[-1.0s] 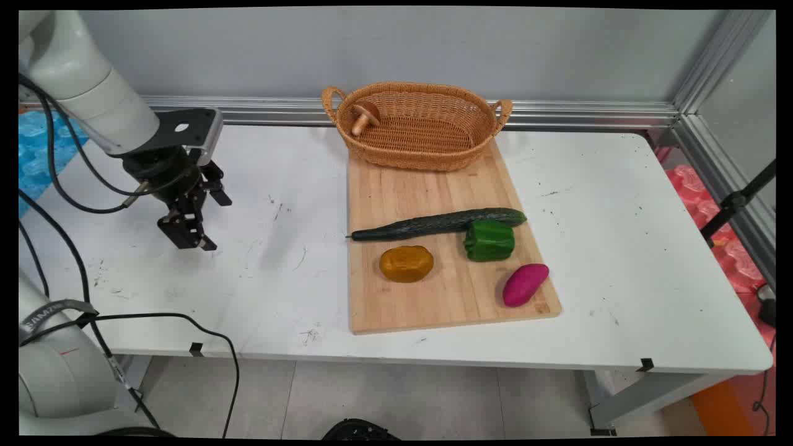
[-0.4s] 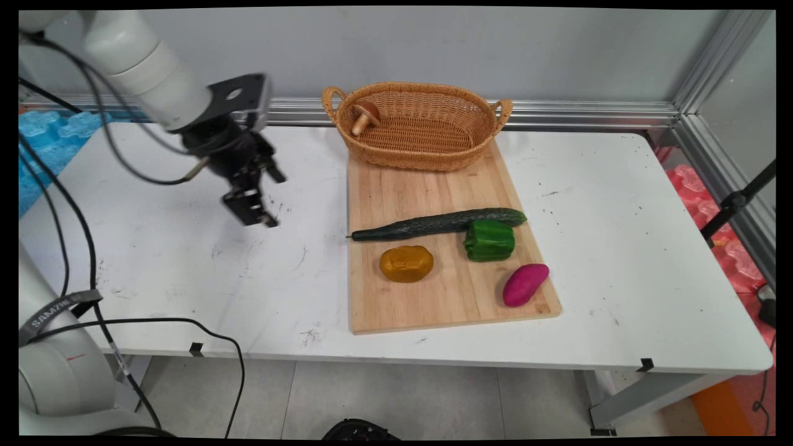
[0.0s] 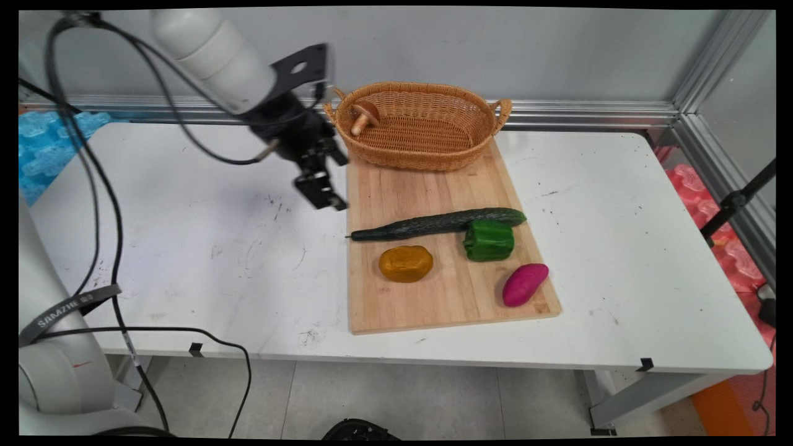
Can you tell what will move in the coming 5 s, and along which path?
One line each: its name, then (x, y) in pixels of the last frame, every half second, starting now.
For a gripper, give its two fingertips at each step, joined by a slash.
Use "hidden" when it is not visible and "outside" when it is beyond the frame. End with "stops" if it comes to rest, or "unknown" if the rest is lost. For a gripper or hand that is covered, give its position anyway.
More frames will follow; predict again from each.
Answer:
green cucumber: (439, 224) (439, 224) (439, 224) (439, 224) (439, 224) (440, 221) (448, 196) (459, 159) (467, 98) (461, 69) (445, 77)
robot gripper: (343, 207)/(344, 162) (406, 211)/(401, 169) (430, 219)/(424, 179) (444, 229)/(439, 191) (446, 236)/(441, 201) (448, 232)/(444, 209) (456, 207)/(452, 189) (466, 171)/(461, 152) (471, 109)/(465, 90) (466, 80)/(460, 62) (451, 87)/(445, 69)

